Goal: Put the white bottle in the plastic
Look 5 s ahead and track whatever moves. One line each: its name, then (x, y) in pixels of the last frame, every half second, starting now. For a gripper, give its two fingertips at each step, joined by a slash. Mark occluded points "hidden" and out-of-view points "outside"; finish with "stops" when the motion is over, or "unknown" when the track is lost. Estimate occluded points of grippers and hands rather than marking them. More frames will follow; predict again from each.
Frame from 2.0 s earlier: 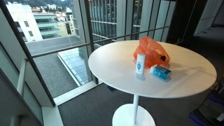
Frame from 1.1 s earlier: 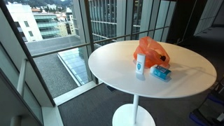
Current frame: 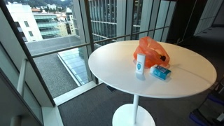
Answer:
white bottle with teal label: (140, 64) (140, 64) (140, 64) (140, 64) (140, 64) (140, 64) (140, 64) (140, 64) (140, 63) (140, 60) (141, 58)
gripper: outside (213, 3)/(205, 5) (188, 14)/(180, 17) (181, 17)/(173, 20) (173, 20)/(165, 22) (162, 28)/(153, 30) (154, 38)/(146, 41) (151, 48)/(143, 51) (146, 53)/(139, 58) (140, 55)/(137, 57) (141, 54)/(138, 56)

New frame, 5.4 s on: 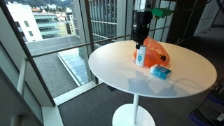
white bottle with teal label: (141, 55) (146, 46) (152, 36) (155, 34) (154, 36) (152, 37) (149, 37) (147, 38) (145, 40) (146, 43) (147, 46)
gripper: (141, 47)/(138, 48) (148, 31)/(145, 32) (154, 24)/(150, 25) (157, 26)/(154, 27) (156, 29)/(152, 30) (153, 30)/(149, 31) (151, 30)/(148, 30) (148, 31)/(145, 31) (146, 33)/(143, 33) (147, 36)/(144, 37) (149, 39)/(145, 40)

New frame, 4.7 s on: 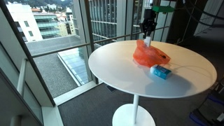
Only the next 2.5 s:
white bottle with teal label: (147, 44) (148, 47) (149, 50) (149, 52) stops
gripper: (148, 38)/(145, 38) (149, 41)/(146, 41) (151, 44)/(148, 45) (153, 43)/(146, 44) (158, 34)/(150, 36) (167, 27)/(160, 29)

